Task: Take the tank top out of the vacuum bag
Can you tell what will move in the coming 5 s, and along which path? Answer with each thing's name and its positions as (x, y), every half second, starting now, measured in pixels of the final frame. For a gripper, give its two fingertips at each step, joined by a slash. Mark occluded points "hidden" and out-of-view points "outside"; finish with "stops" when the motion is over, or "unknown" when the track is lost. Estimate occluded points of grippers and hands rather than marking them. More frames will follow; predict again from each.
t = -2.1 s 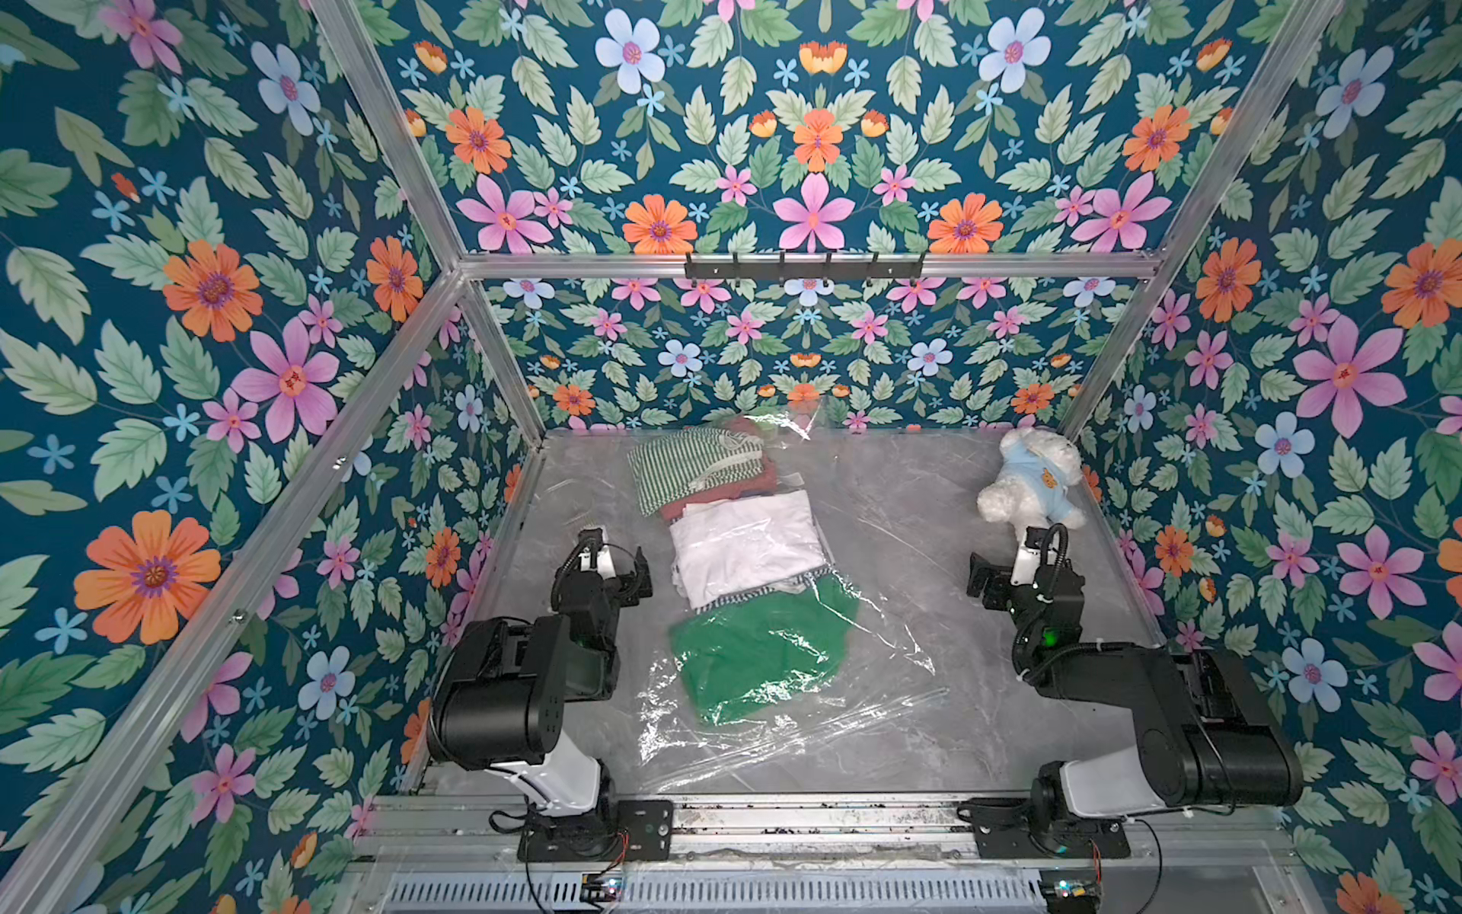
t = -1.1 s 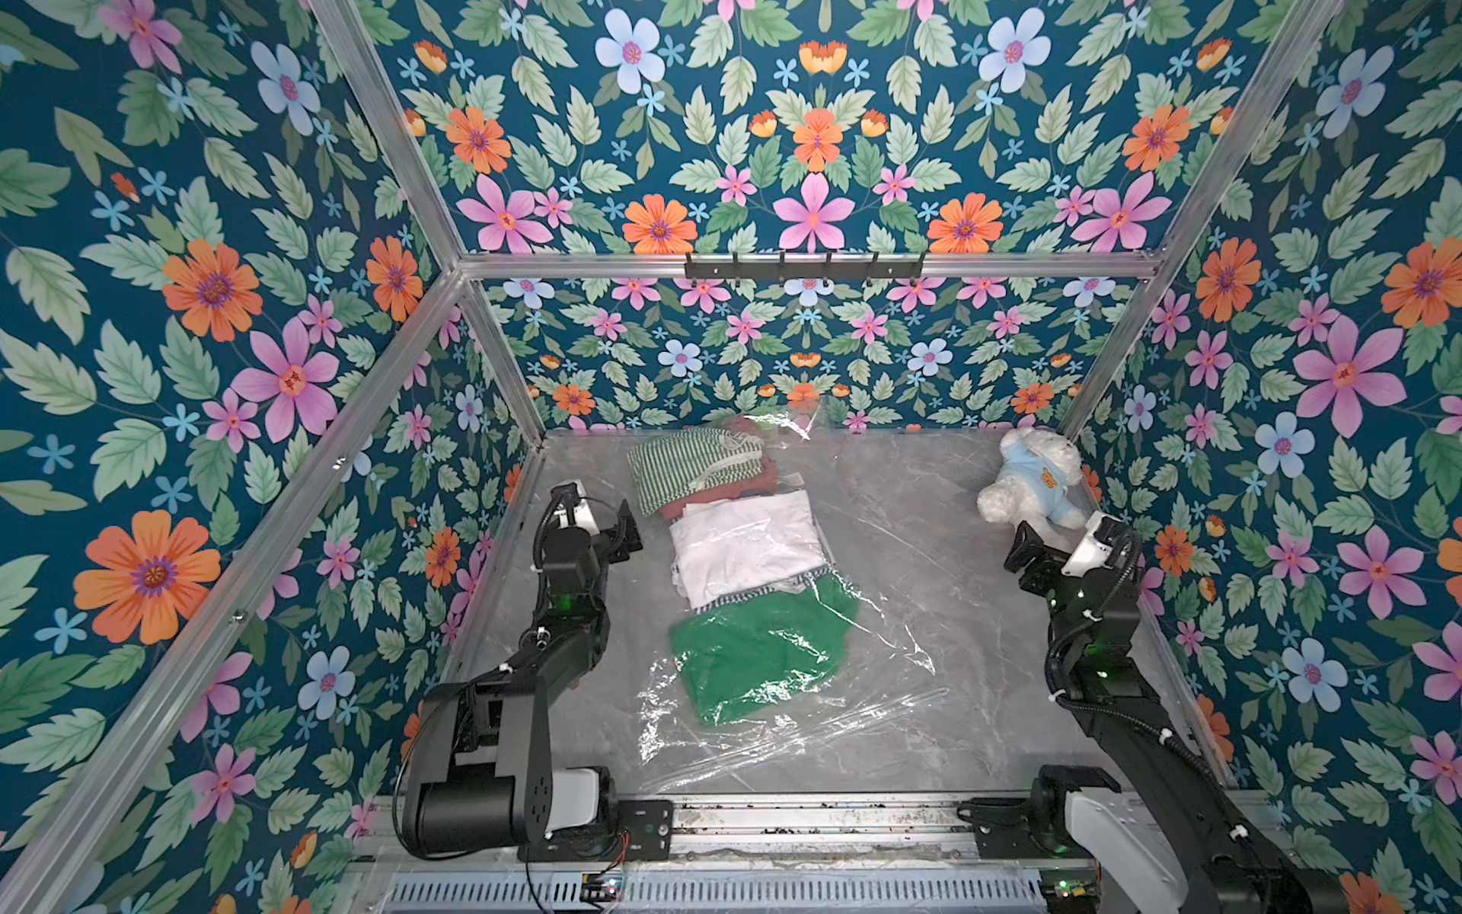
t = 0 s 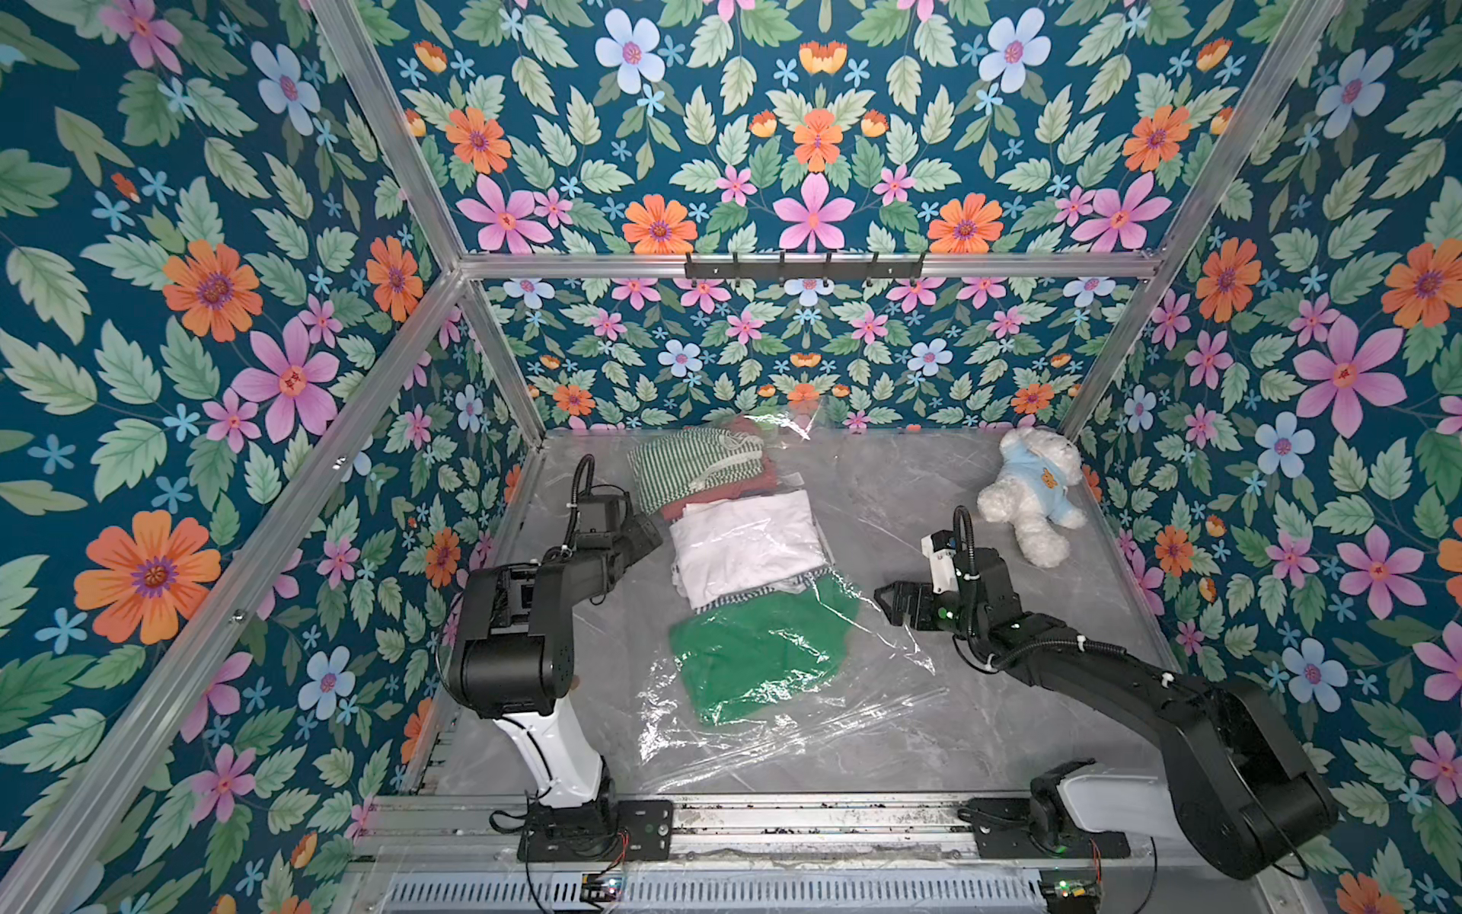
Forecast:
clear plastic vacuum bag: (765, 594) (763, 592) (761, 576) (752, 576) (747, 576) (743, 573) (713, 560) (696, 553) stops
green tank top: (761, 649) (770, 647) (831, 612) (837, 605) (841, 601) (837, 598) (812, 580) (797, 567) stops
white folded garment: (747, 546) (749, 546) (768, 535) (770, 535) (772, 535) (772, 533) (750, 524) (729, 518) (719, 516) stops
green and white striped garment: (692, 466) (688, 468) (660, 489) (654, 495) (651, 498) (647, 498) (622, 498) (605, 499) stops
red folded garment: (717, 482) (717, 482) (706, 494) (702, 496) (699, 498) (696, 498) (670, 497) (651, 496) stops
robot's left gripper: (610, 556)/(649, 528) (644, 560)/(646, 559) (667, 591)/(668, 590) (646, 588)/(684, 565) (716, 521)/(769, 517) (706, 533)/(757, 526) (654, 548)/(703, 530) (666, 537)/(718, 522) (739, 519)/(794, 519) (835, 530)/(888, 550) (848, 547)/(893, 573)
robot's right gripper: (876, 595)/(918, 597) (869, 597)/(871, 597) (885, 528)/(886, 528) (904, 504)/(946, 512) (953, 593)/(984, 625) (911, 572)/(921, 588) (851, 531)/(861, 541) (814, 510)/(841, 524) (878, 523)/(921, 539) (959, 551)/(1006, 575) (971, 580)/(1020, 607)

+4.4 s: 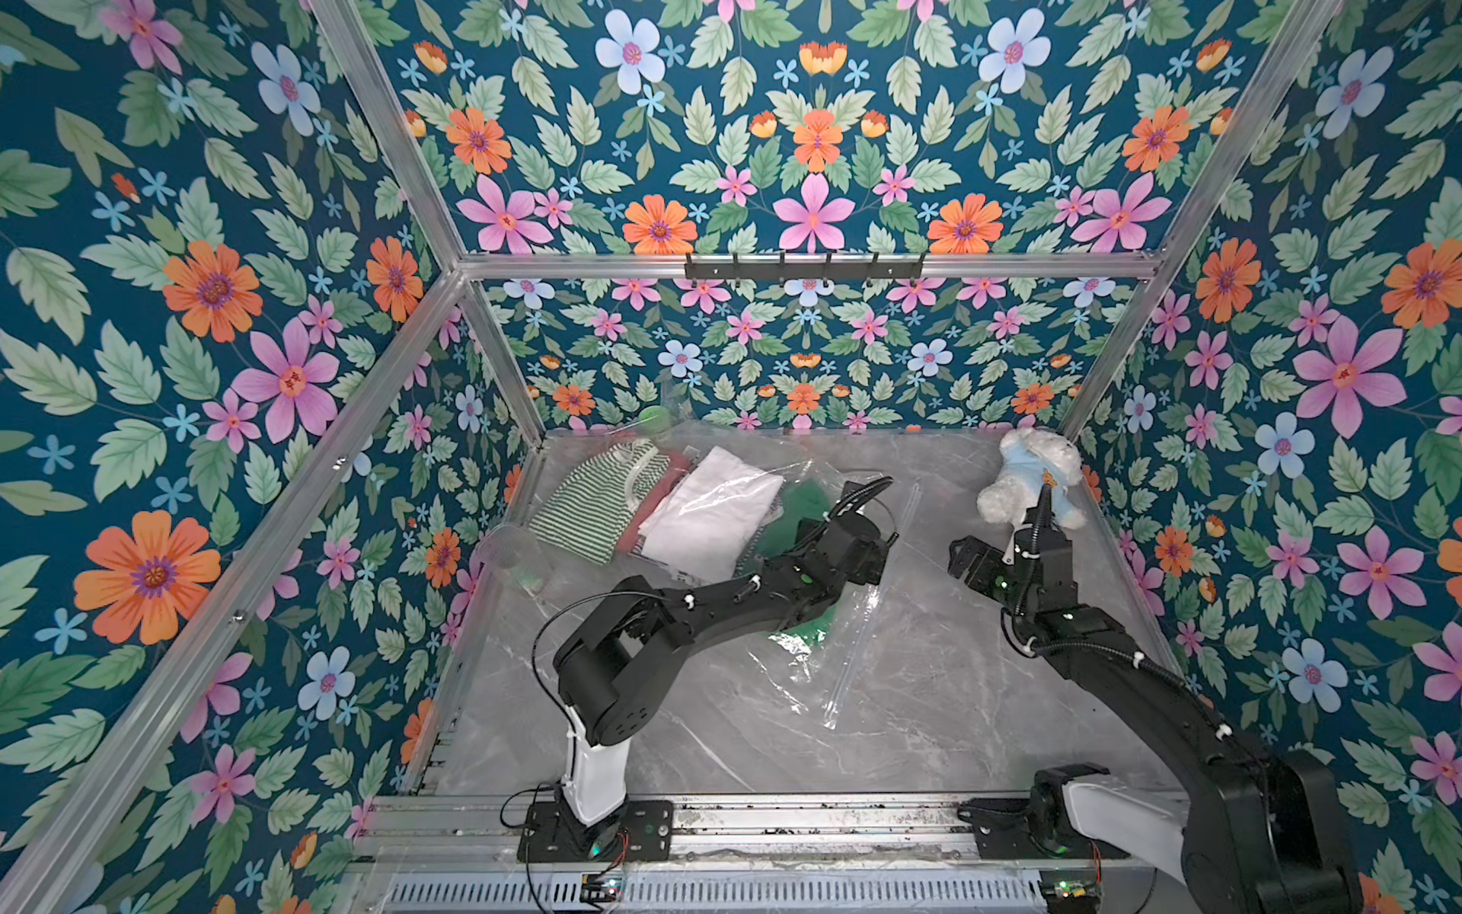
robot's left gripper: (822, 526)/(876, 543) (851, 544)/(896, 570) (849, 555)/(876, 571) (841, 547)/(861, 557) (852, 542)/(898, 570) (840, 547)/(866, 564) (835, 543)/(848, 550) (819, 540)/(820, 540) (808, 532)/(809, 532) stops
robot's right gripper: (950, 545)/(996, 568) (971, 577)/(1019, 603) (969, 582)/(1016, 609) (951, 578)/(991, 603) (963, 578)/(1000, 605) (962, 582)/(999, 609) (950, 574)/(984, 600) (913, 566)/(941, 588) (847, 549)/(873, 566) (828, 549)/(854, 567) (813, 551)/(834, 565)

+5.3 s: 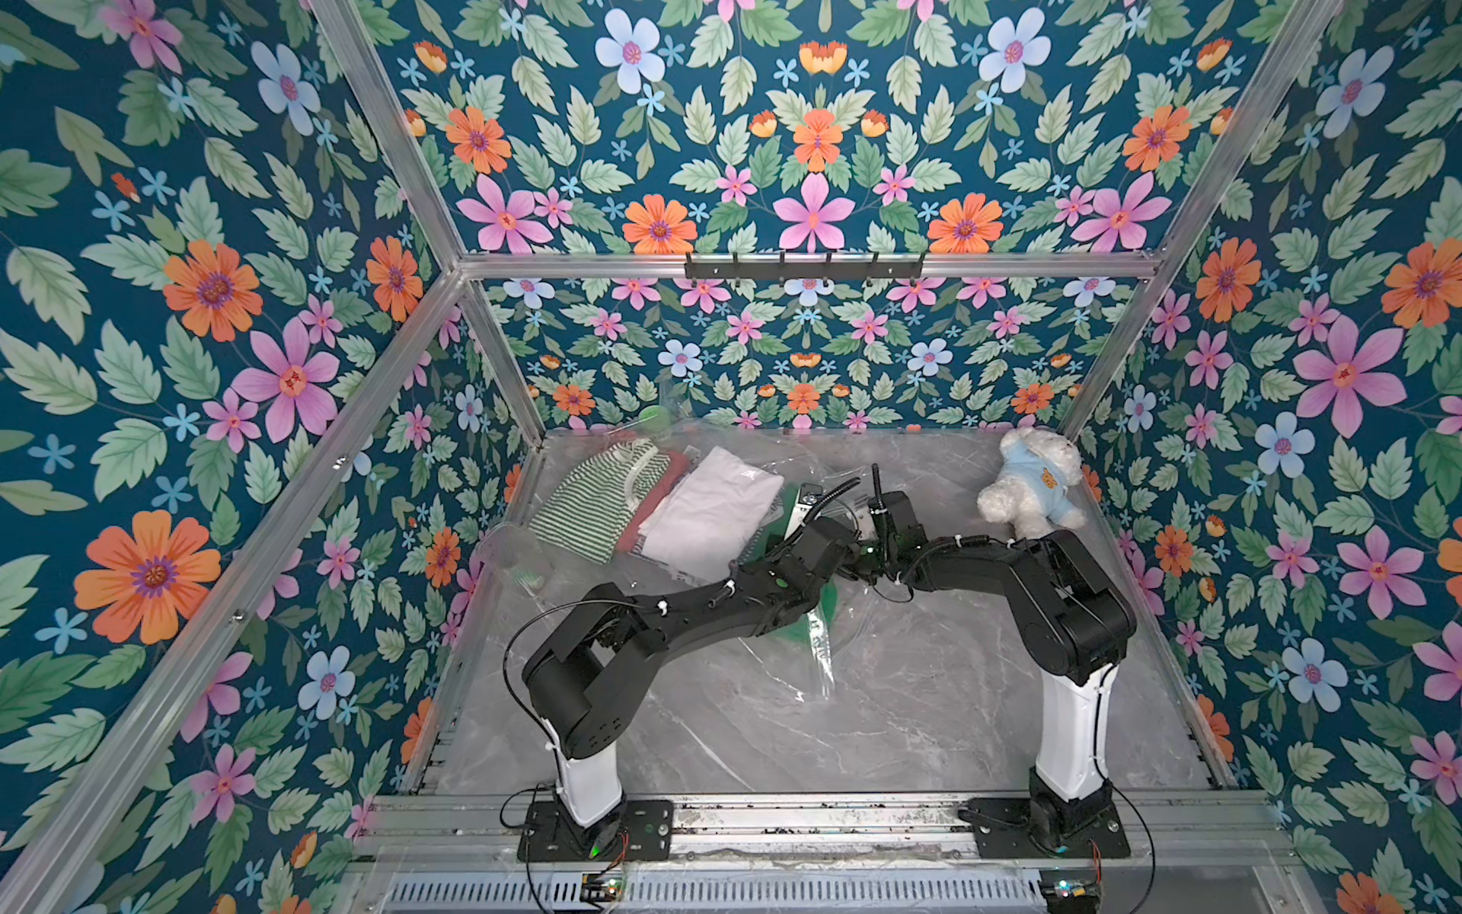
green tank top: (790, 562) (825, 577) (825, 579) (821, 580) (811, 580) (806, 580) (804, 580) (799, 580) (803, 580) (848, 591) (916, 618)
robot's left gripper: (798, 533)/(799, 533) (784, 533)/(785, 533) (783, 536)/(785, 536) (783, 537)/(784, 537) (782, 538)/(783, 538) (768, 555)/(770, 555) (776, 569)/(777, 569) (776, 570)/(777, 570) (770, 566)/(771, 566) (755, 551)/(757, 551) (738, 551)/(739, 551)
robot's right gripper: (818, 558)/(819, 559) (861, 582)/(863, 583) (862, 558)/(887, 574) (839, 559)/(862, 575) (831, 567)/(857, 584) (822, 565)/(842, 584) (816, 564)/(836, 580) (806, 568)/(826, 586) (814, 567)/(816, 569) (864, 572)/(865, 573) (950, 603)/(951, 604)

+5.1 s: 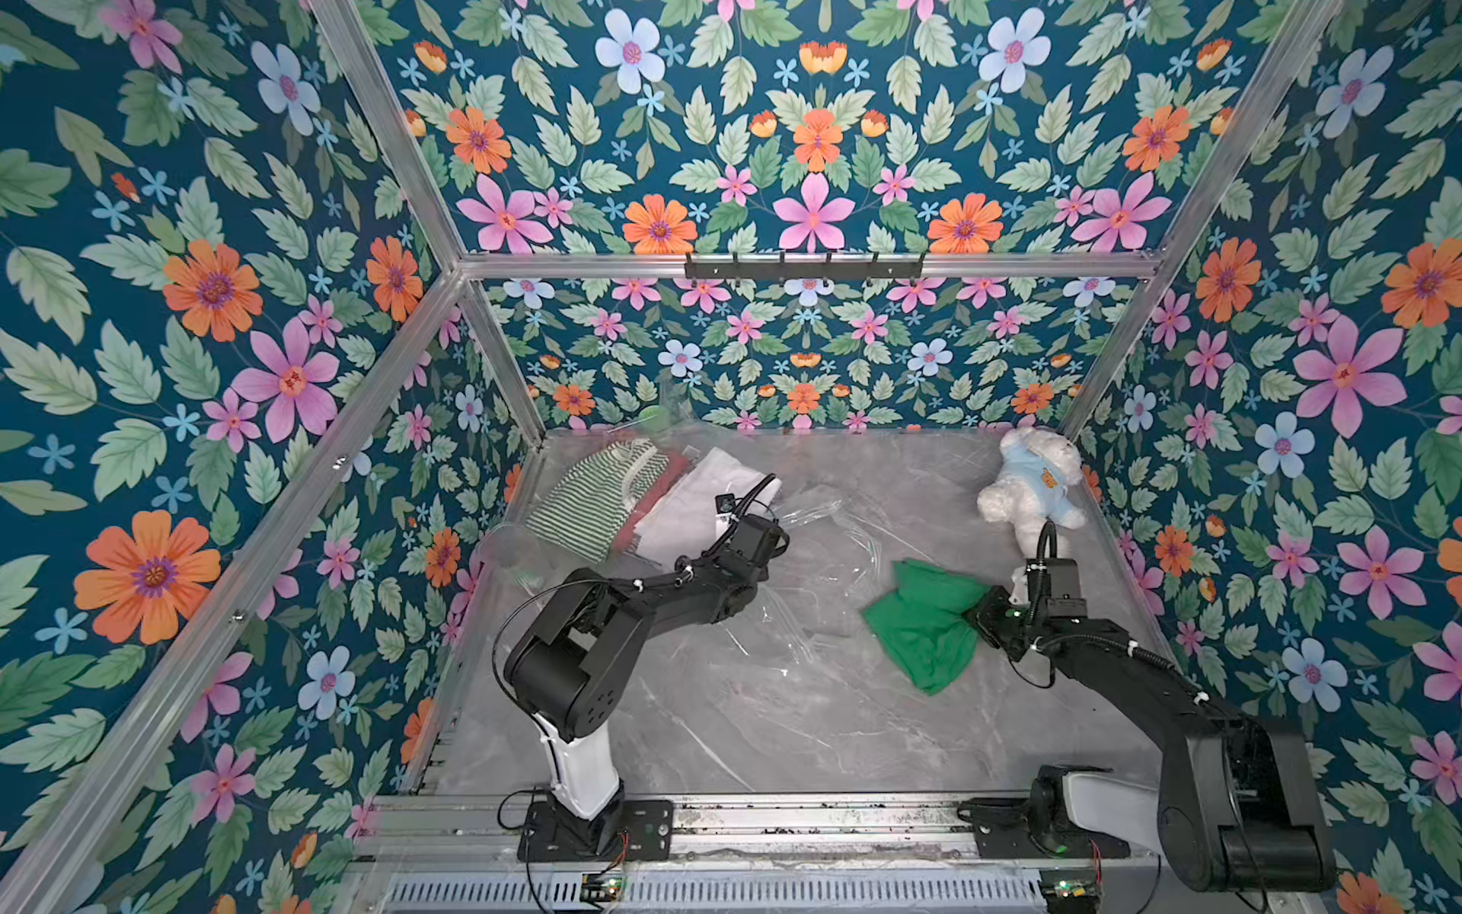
green tank top: (930, 624) (937, 619) (938, 619) (923, 613) (893, 599) (907, 587) (900, 576) (904, 538) (917, 526) stops
robot's right gripper: (962, 614)/(963, 616) (970, 598)/(997, 630) (953, 600)/(991, 631) (923, 619)/(944, 634) (878, 580)/(910, 600) (929, 604)/(948, 637) (909, 598)/(910, 600) (919, 543)/(920, 545) (936, 520)/(943, 547) (934, 563)/(942, 589) (884, 540)/(895, 567)

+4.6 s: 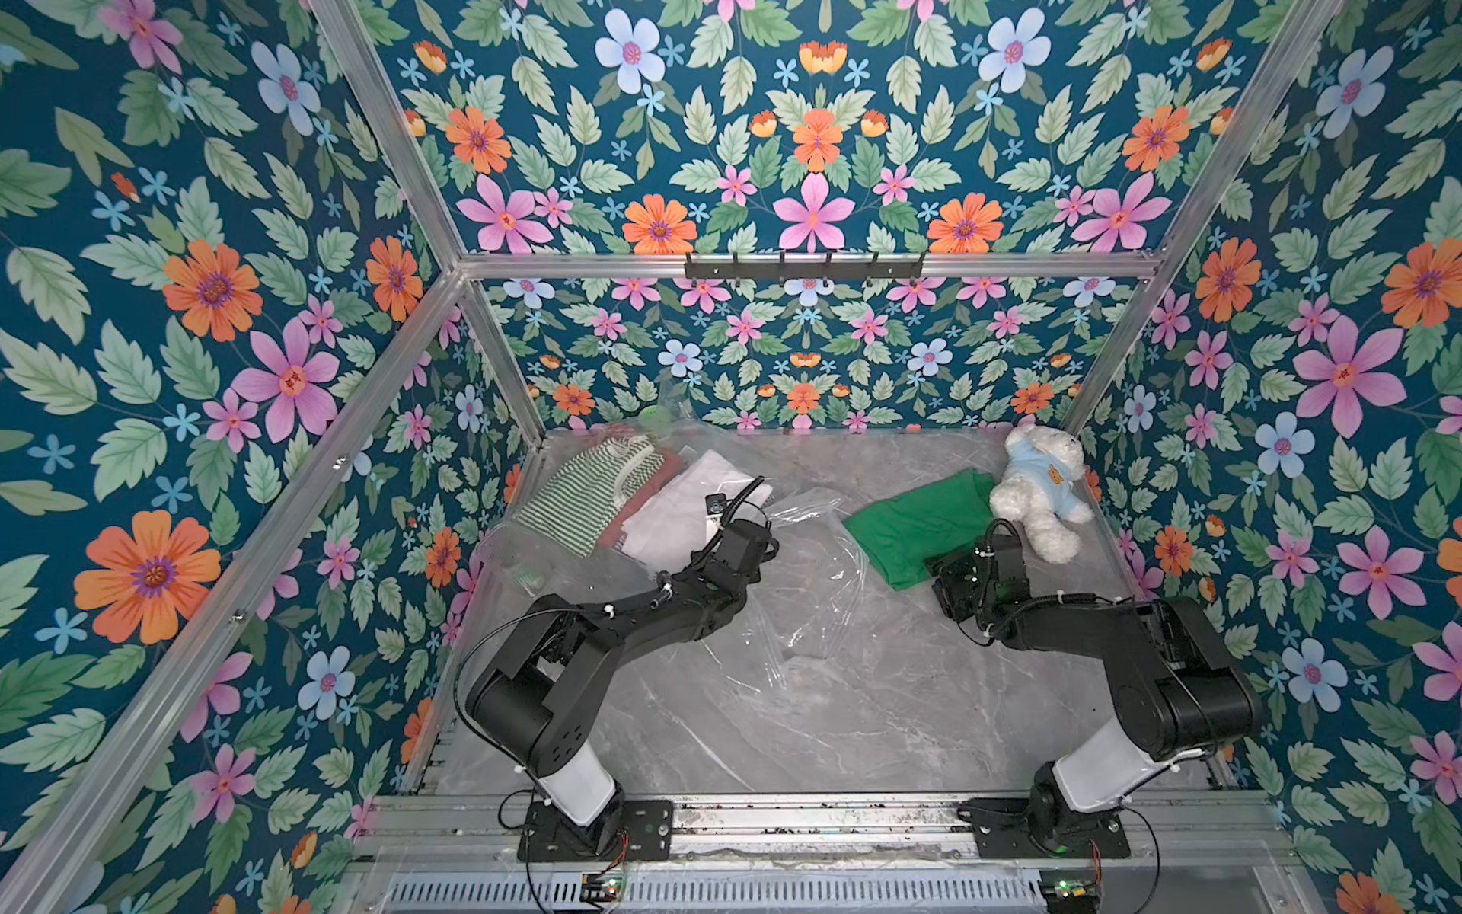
green tank top: (921, 526) (916, 519) (914, 512) (916, 490) (918, 474) stops
robot's left gripper: (724, 546)/(726, 546) (722, 547)/(723, 547) (721, 547)/(722, 547) (719, 548)/(720, 548) (719, 547)/(720, 547) (720, 546)/(721, 546) (721, 546)/(723, 546) (736, 534)/(737, 533) (760, 517)/(762, 517) (798, 513)/(800, 513) (805, 510)/(806, 510)
robot's right gripper: (927, 562)/(935, 586) (886, 541)/(898, 572) (898, 543)/(901, 559) (902, 519)/(902, 521) (893, 486)/(893, 487) (903, 491)/(916, 517) (904, 471)/(915, 491) (884, 495)/(905, 514) (860, 566)/(885, 581) (892, 555)/(893, 555) (882, 531)/(903, 542)

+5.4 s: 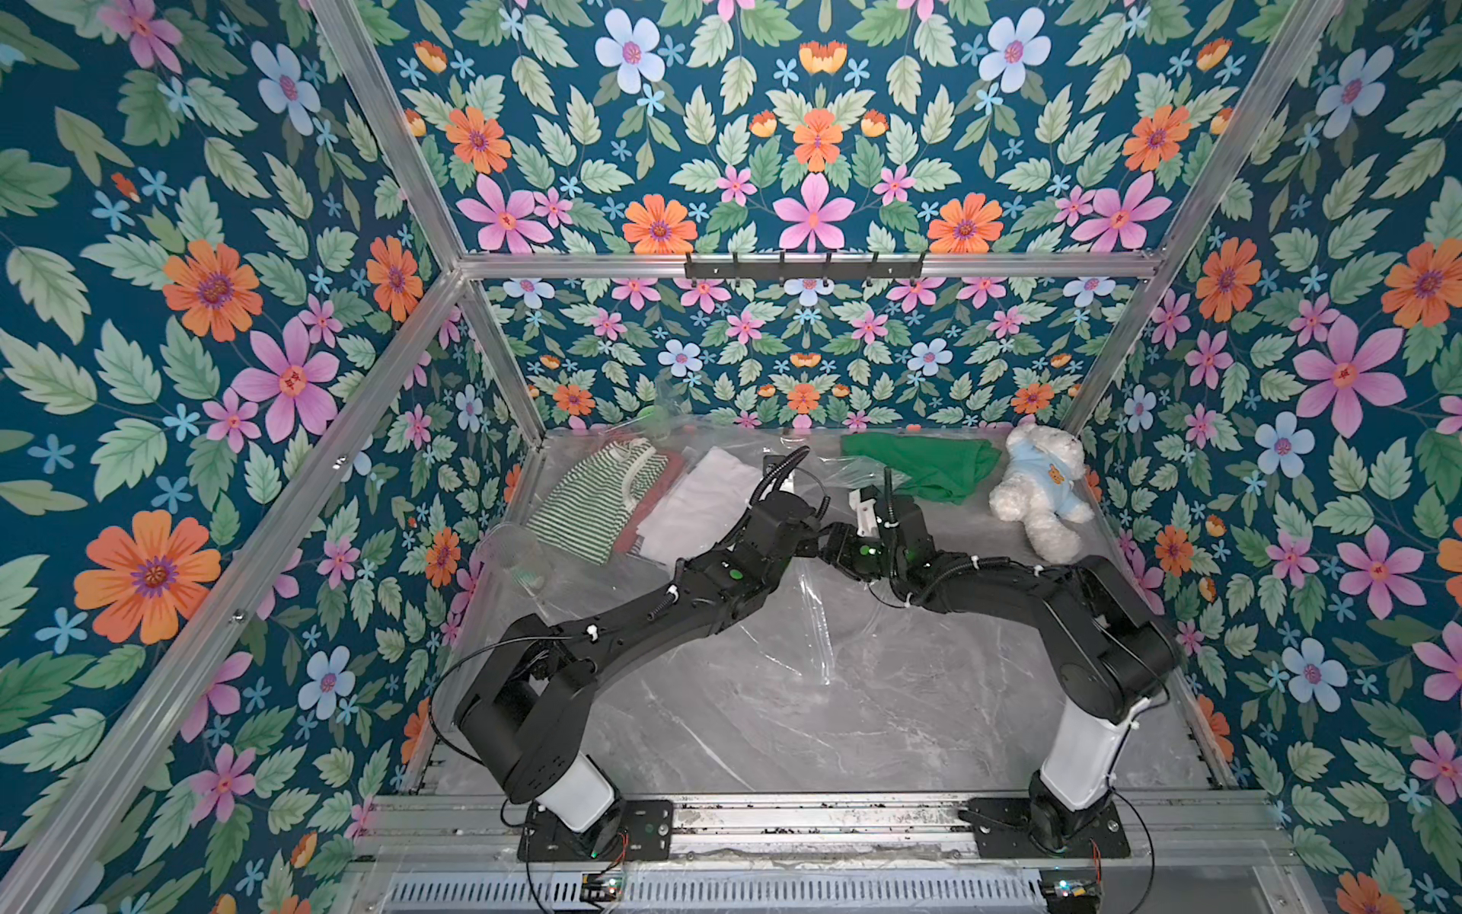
white folded garment: (704, 512) (704, 512) (705, 512) (706, 512) (705, 512) (701, 513) (697, 513) (693, 510) (711, 522) (734, 536) (742, 544)
robot's right gripper: (806, 539)/(822, 550) (756, 531)/(768, 544) (735, 524)/(747, 537) (743, 529)/(749, 535) (739, 526)/(745, 532) (736, 523)/(738, 526) (723, 519)/(732, 529) (717, 517)/(722, 521) (745, 536)/(747, 537) (774, 546)/(776, 547) (779, 552)/(781, 554)

